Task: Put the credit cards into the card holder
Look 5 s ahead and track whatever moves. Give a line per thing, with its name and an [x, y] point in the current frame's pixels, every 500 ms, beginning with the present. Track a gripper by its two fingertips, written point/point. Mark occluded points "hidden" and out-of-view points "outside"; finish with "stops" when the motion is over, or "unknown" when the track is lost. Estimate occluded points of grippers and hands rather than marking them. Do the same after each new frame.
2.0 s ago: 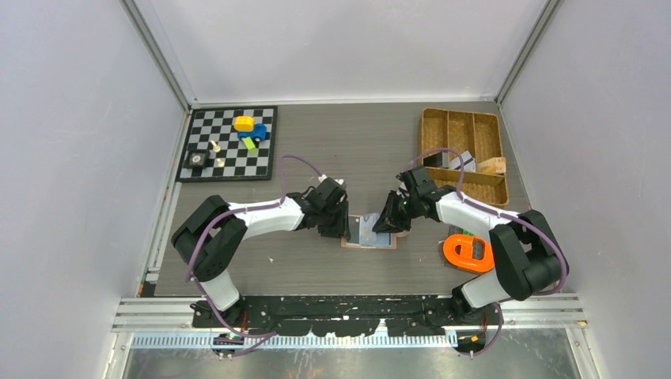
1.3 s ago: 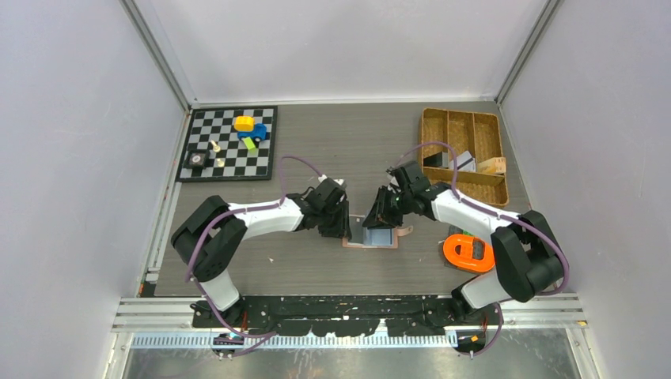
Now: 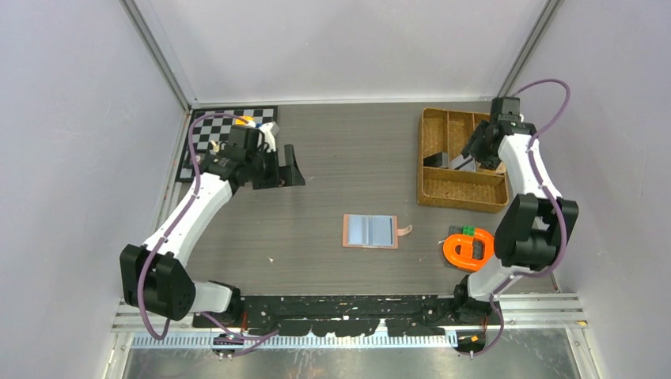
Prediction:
white card with black stripe: [462, 161] [462, 161] [462, 161] [462, 161] [462, 161] [462, 161] [462, 161] [457, 152] [441, 132] [358, 190] [352, 213]
robot's left gripper: [280, 185]/[305, 182] [277, 189]/[301, 186] [276, 189]/[300, 186] [277, 190]/[301, 187] [278, 191]/[302, 188] [279, 192]/[302, 189] [280, 193]/[303, 189] [281, 194]/[303, 190] [292, 195]/[310, 194] [325, 204]/[333, 213] [341, 218]/[341, 222]
robot's right gripper: [465, 157]/[480, 166] [469, 157]/[479, 162] [468, 158]/[474, 161] [470, 159]/[472, 160] [470, 153]/[471, 154] [472, 155]/[473, 156] [473, 158]/[475, 159] [464, 149]/[464, 149] [448, 127]/[448, 127] [370, 182]/[370, 182] [363, 201]/[363, 201]

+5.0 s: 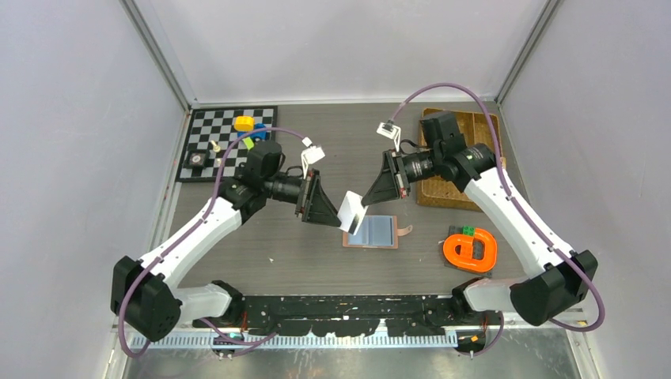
white card with black stripe: [352, 213] [351, 213] [346, 201] [358, 204] [377, 217] [377, 227] [376, 227] [375, 229] [373, 230] stops
robot's left gripper: [339, 216]/[341, 222] [348, 223]/[348, 223] [344, 212]/[345, 212] [338, 202]/[345, 208] [329, 235]/[345, 234] [333, 239]/[347, 237] [336, 234]/[348, 234] [337, 233]/[348, 233] [339, 233]/[347, 233] stops
robot's right gripper: [364, 201]/[364, 201] [356, 196]/[360, 194] [348, 190]/[353, 191] [348, 197]/[348, 197] [379, 216]/[379, 216] [379, 225]/[379, 225] [376, 224]/[376, 224] [375, 226]/[375, 226] stops

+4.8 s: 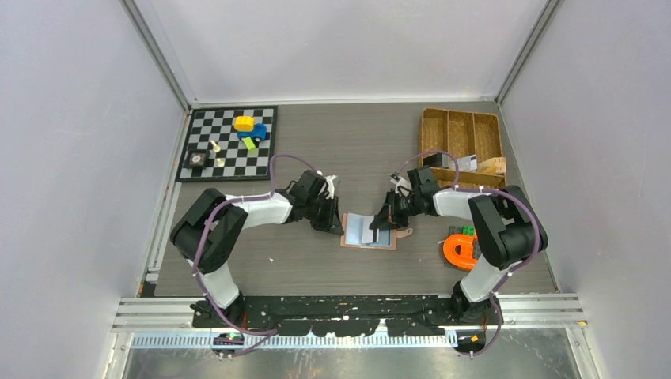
brown card holder with blue sleeves: [369, 231] [369, 231] [369, 231] [369, 231] [371, 232] [376, 232] [381, 232] stops
robot's left gripper: [341, 233]/[343, 233] [341, 232]/[342, 232] [341, 232]/[341, 232] [341, 232]/[341, 232] [341, 232]/[341, 232] [341, 232]/[341, 232] [341, 232]/[342, 232] [340, 233]/[344, 234] [349, 236]/[357, 235] [356, 235]/[358, 235] [357, 235]/[358, 235]
robot's right gripper: [371, 228]/[371, 228] [372, 228]/[372, 228] [374, 228]/[374, 228] [373, 228]/[373, 228] [369, 229]/[369, 229] [367, 228]/[371, 230] [371, 226]/[385, 229] [376, 225]/[393, 226] [377, 228]/[394, 230] [374, 232]/[389, 235] [369, 233]/[382, 234]

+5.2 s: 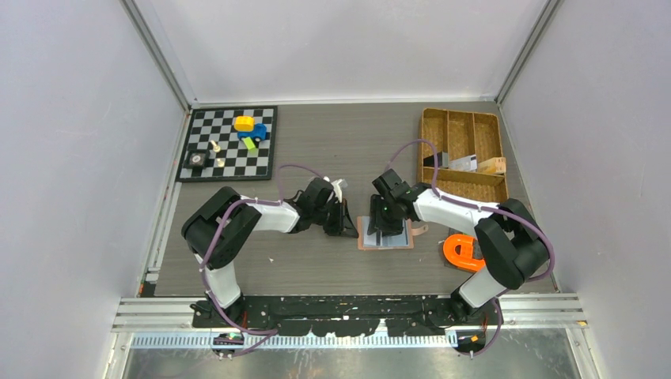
white card with black stripe: [464, 163] [464, 163] [464, 163] [464, 163] [464, 163] [464, 163] [464, 163] [466, 163] [478, 163] [457, 164] [395, 169]
robot's left gripper: [357, 235]/[358, 235] [357, 235]/[358, 235] [356, 234]/[356, 234] [339, 228]/[341, 227] [306, 202]/[327, 201] [290, 191]/[313, 193] [288, 193]/[311, 194] [288, 194]/[311, 196] [288, 195]/[311, 196] [290, 198]/[312, 199] [305, 200]/[322, 203]
robot's right gripper: [369, 232]/[382, 234] [371, 231]/[385, 232] [366, 231]/[379, 232] [361, 204]/[383, 204] [458, 160]/[480, 171] [474, 162]/[486, 170] [474, 166]/[482, 172] [474, 166]/[477, 168] [480, 162]/[480, 162] [498, 149]/[498, 149] [427, 146]/[427, 146]

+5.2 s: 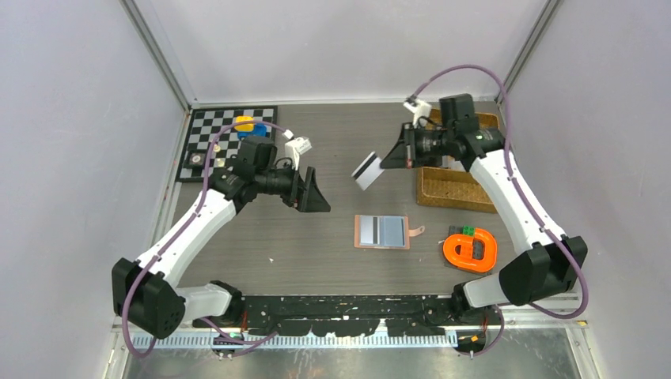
white card with black stripe: [368, 171] [350, 206] [347, 227] [354, 234] [363, 238] [369, 238] [375, 237] [378, 236] [380, 234] stops
robot's left gripper: [317, 200]/[330, 207] [336, 214]/[339, 219] [345, 227]/[345, 227] [350, 226]/[351, 226] [363, 236]/[364, 235] [369, 233]/[369, 233] [373, 234]/[374, 234] [376, 233]/[376, 233] [378, 232]/[378, 231] stops
robot's right gripper: [382, 165]/[382, 165] [355, 214]/[355, 214] [356, 216]/[357, 215] [391, 195]/[411, 199] [413, 222]/[431, 226] [417, 228]/[424, 229] [421, 231]/[422, 232] stops

